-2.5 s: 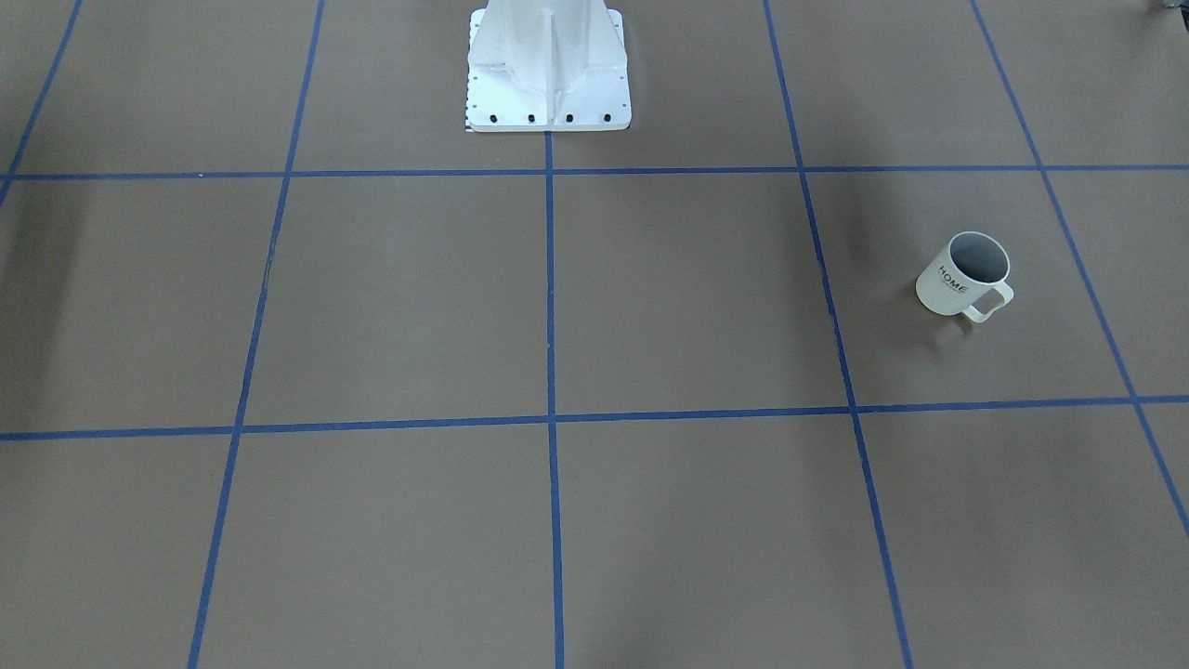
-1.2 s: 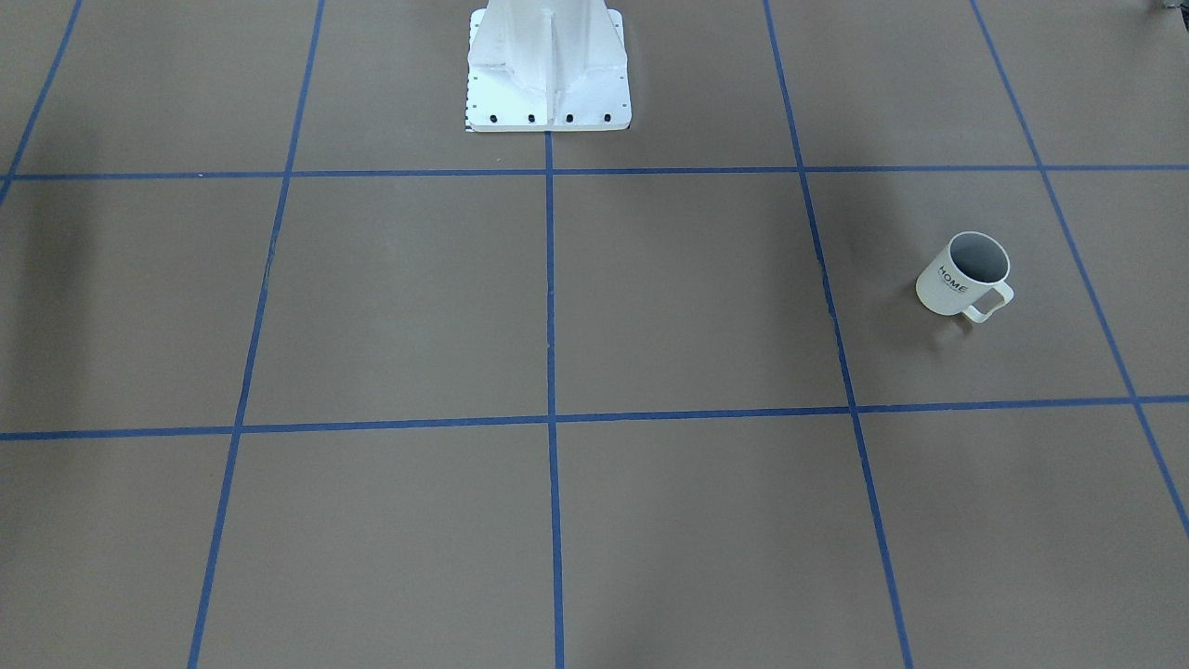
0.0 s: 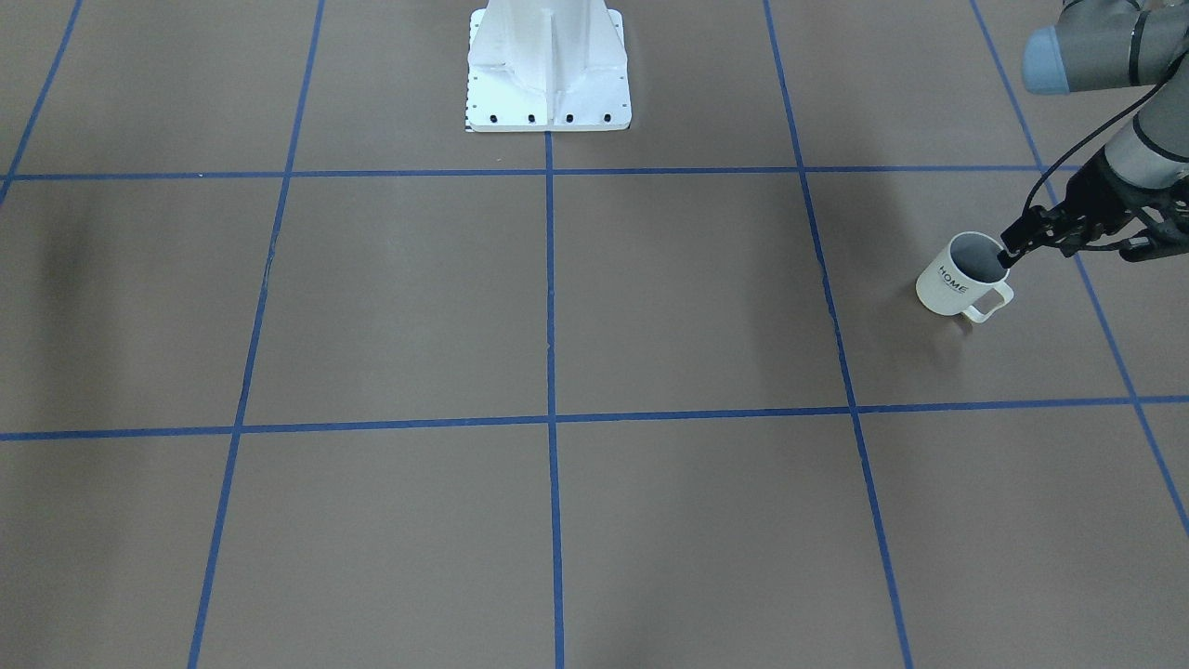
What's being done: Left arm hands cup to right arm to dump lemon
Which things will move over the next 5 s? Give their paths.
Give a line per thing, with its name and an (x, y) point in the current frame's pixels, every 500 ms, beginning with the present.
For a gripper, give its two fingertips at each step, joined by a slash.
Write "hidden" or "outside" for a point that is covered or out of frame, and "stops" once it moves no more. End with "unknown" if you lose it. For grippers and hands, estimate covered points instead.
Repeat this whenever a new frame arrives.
white HOME mug: (964, 277) (964, 277) (964, 277) (964, 277) (942, 290) (889, 335) (814, 402) (760, 414) (718, 395) (689, 371) (675, 341)
robot's left gripper: (1078, 242)/(1018, 253) (1052, 246)/(993, 255) (1035, 254)/(989, 260) (1007, 260)/(1002, 260) (996, 259)/(994, 259) (938, 309)/(935, 309) (849, 381)/(846, 383) (805, 426)/(803, 427) (767, 402)/(765, 403) (731, 349)/(728, 350) (716, 319)/(714, 320)
robot's right gripper: outside outside outside outside outside (114, 352)/(20, 403) (288, 369)/(199, 428) (507, 322)/(434, 375) (620, 254)/(559, 298) (647, 226)/(588, 272) (647, 227)/(587, 273)

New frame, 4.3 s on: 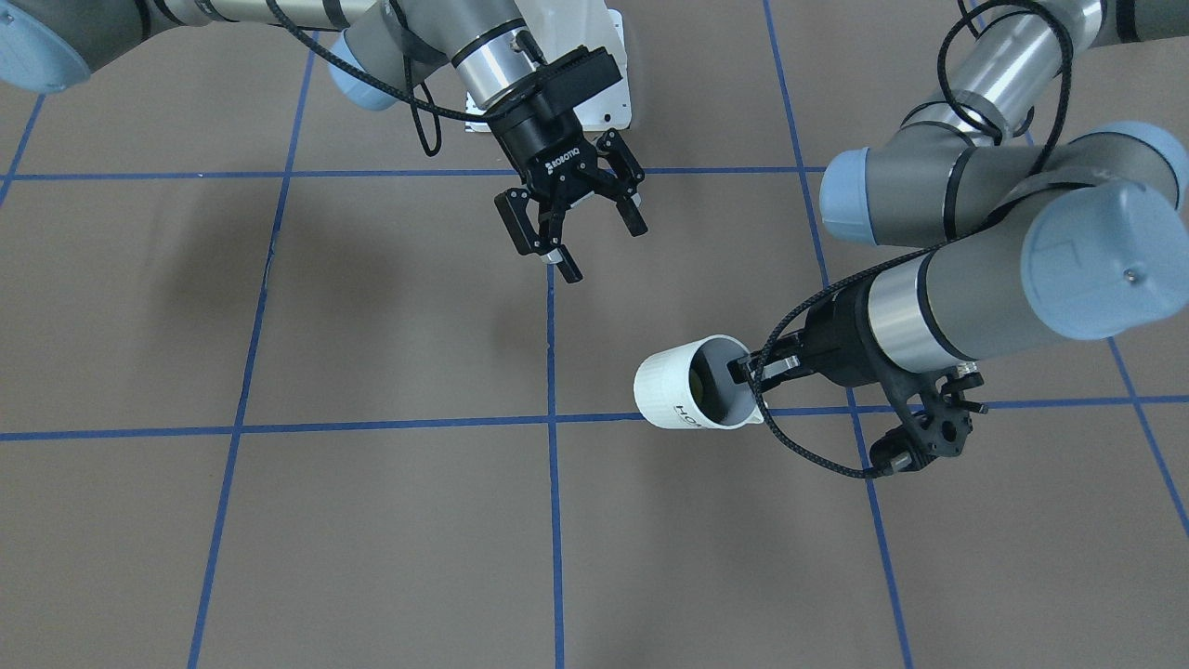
white HOME mug: (695, 385) (681, 354) (668, 324) (664, 307) (662, 294) (650, 279) (635, 266) (631, 260) (627, 254) (624, 249) (623, 246)
robot's left gripper: (742, 371)/(739, 372) (721, 329)/(718, 330) (714, 310)/(711, 311) (702, 301)/(699, 302) (706, 278)/(703, 279) (690, 264)/(687, 265) (678, 259)/(676, 260) (673, 254)/(671, 255) (670, 248)/(668, 249) (668, 242)/(665, 242) (666, 238)/(663, 238)

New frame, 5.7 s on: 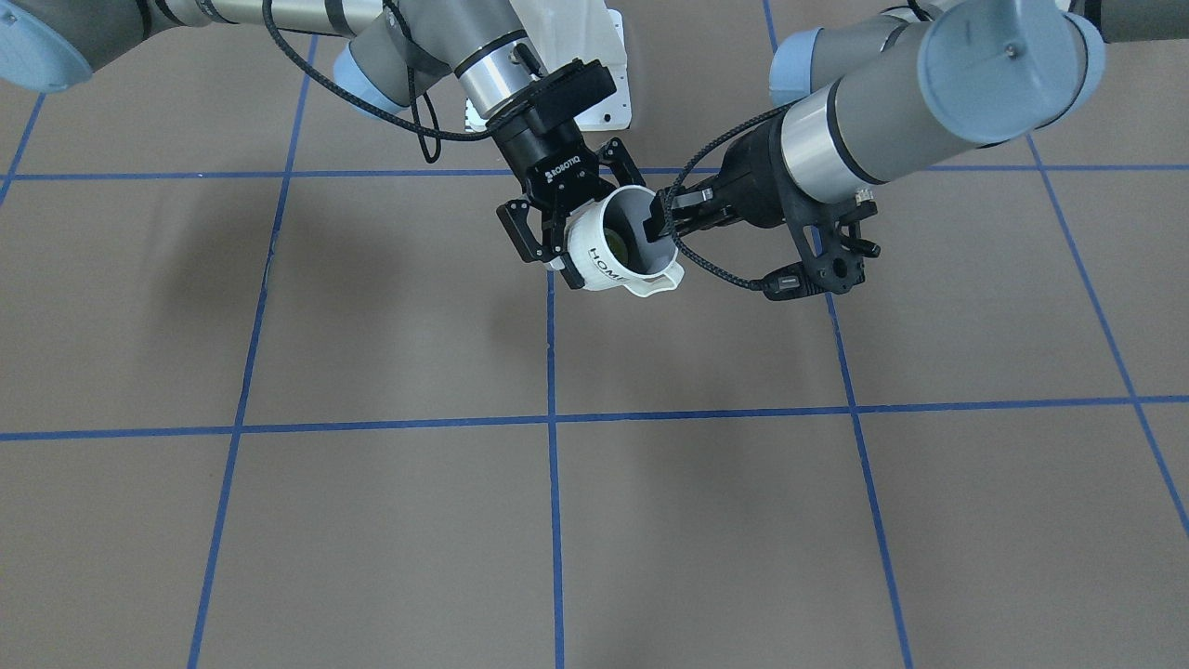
white HOME mug: (621, 242) (609, 249) (583, 258) (354, 278) (169, 270) (7, 249) hidden hidden hidden hidden hidden
yellow-green lemon: (606, 245) (595, 253) (571, 261) (358, 279) hidden hidden hidden hidden hidden hidden hidden
robot's left gripper: (665, 231)/(657, 233) (704, 224)/(639, 234) (756, 251)/(688, 267) (804, 288)/(738, 309) (860, 349)/(789, 366) (899, 375)/(824, 388) stops
robot's right gripper: (640, 245)/(584, 285) (635, 247)/(578, 287) (527, 297)/(455, 327) (382, 304)/(301, 329) (220, 264)/(139, 291) (19, 229)/outside outside outside outside outside outside

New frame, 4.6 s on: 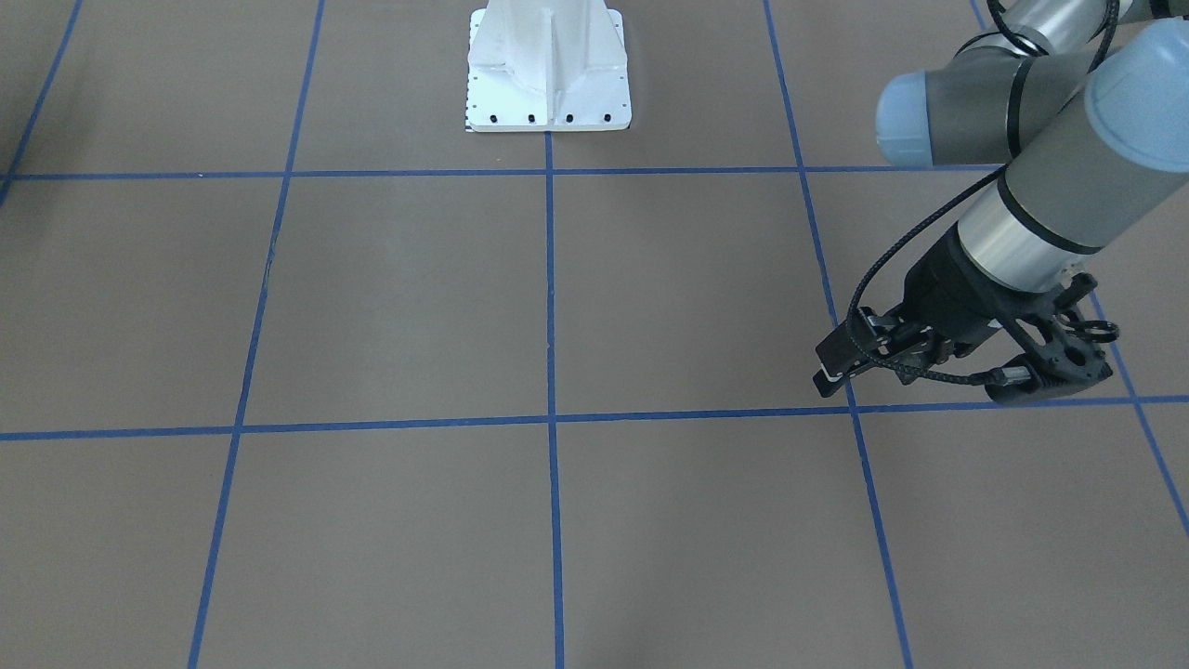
robot's left gripper: (900, 375)/(825, 387) (900, 375)/(823, 387) (896, 376)/(819, 387) (894, 375)/(817, 386) (885, 374)/(807, 384) stops

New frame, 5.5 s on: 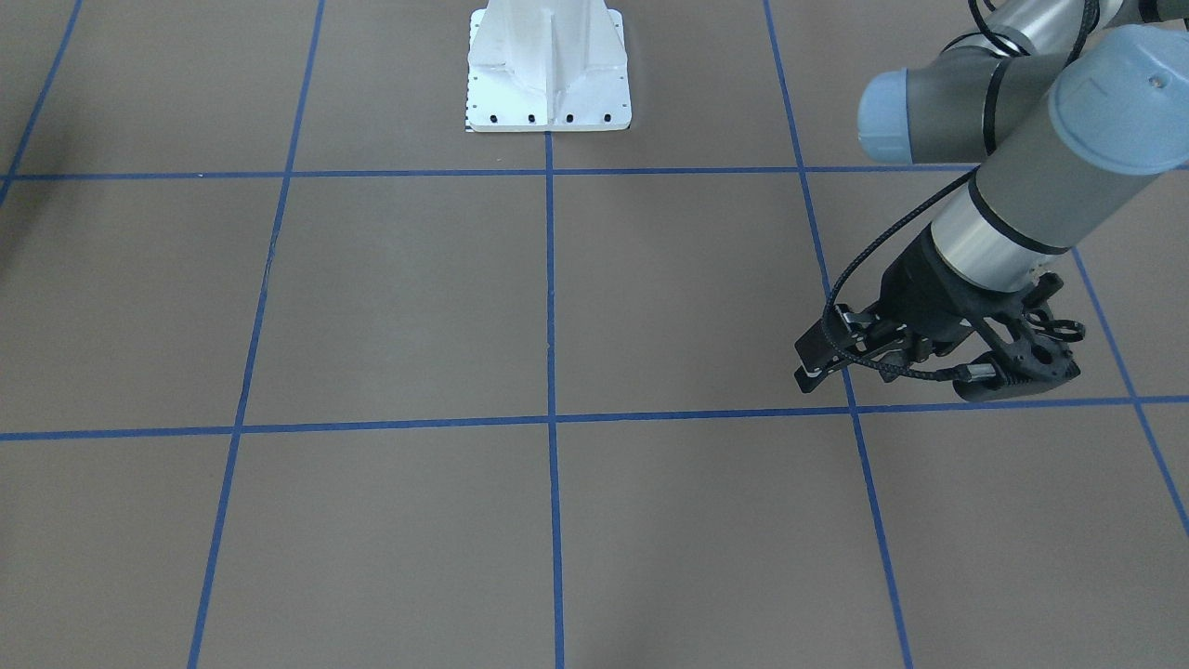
white HOME mug: hidden hidden (51, 491) (307, 439) (535, 388) (573, 341) (597, 306) (606, 286) stops
robot's left gripper: (883, 372)/(806, 382) (902, 364)/(825, 370) (903, 360)/(826, 366) (883, 354)/(809, 365) (791, 323)/(726, 341) (743, 274)/(679, 286) (748, 275)/(684, 288) (731, 264)/(670, 274) (703, 259)/(646, 267) (684, 264)/(633, 271) (658, 273)/(650, 274)
robot's right gripper: outside outside (115, 483)/(17, 523) (412, 467)/(328, 496) (568, 397)/(491, 415) (610, 348)/(541, 358) (614, 324)/(546, 328) (622, 310)/(556, 312) stops

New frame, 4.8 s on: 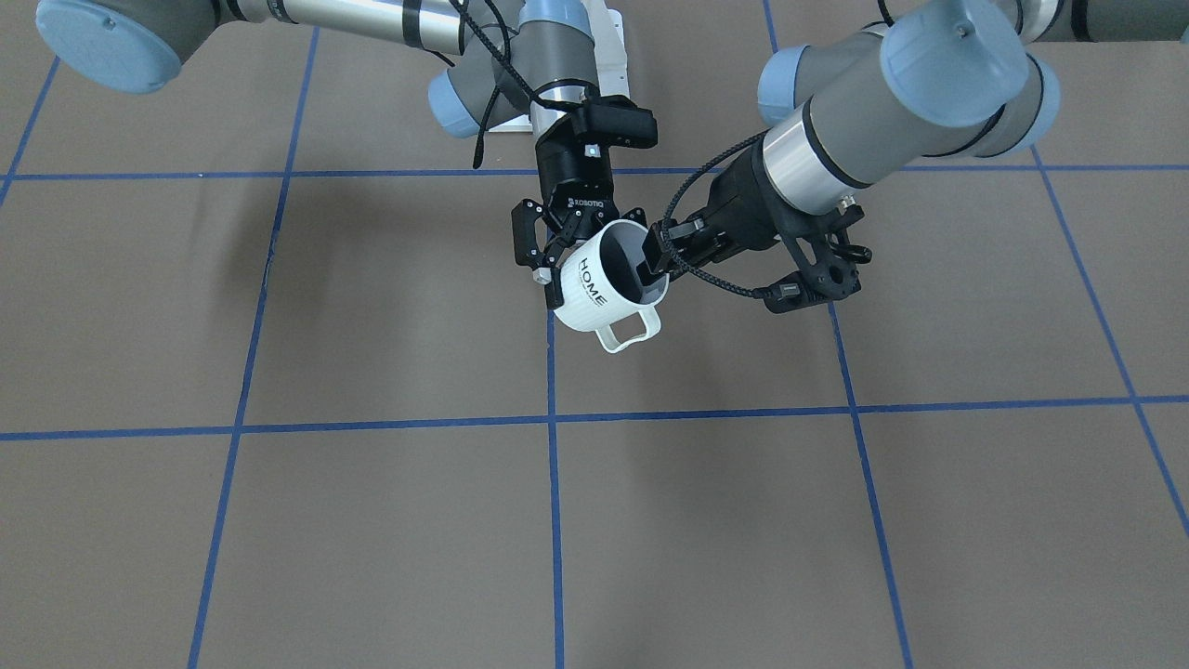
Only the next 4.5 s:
white HOME mug: (609, 282) (612, 280) (644, 299) (734, 356) (823, 414) (901, 386) (978, 344) (1019, 312) (1000, 298) (981, 284)
robot's left gripper: (669, 273)/(644, 277) (653, 266)/(647, 267) (659, 270)/(654, 271) (718, 286)/(715, 287) (845, 375)/(843, 376) (979, 424)/(976, 425) (1057, 351)/(1053, 351) (1083, 283)/(1080, 283) (1049, 261)/(1045, 262) (1029, 255)/(1014, 258)
robot's right gripper: (626, 307)/(560, 308) (628, 305)/(559, 306) (631, 300)/(557, 302) (631, 298)/(557, 301) (643, 290)/(567, 307) (526, 372)/(441, 408) (289, 388)/(187, 423) (106, 313)/outside (87, 271)/outside (87, 268)/outside

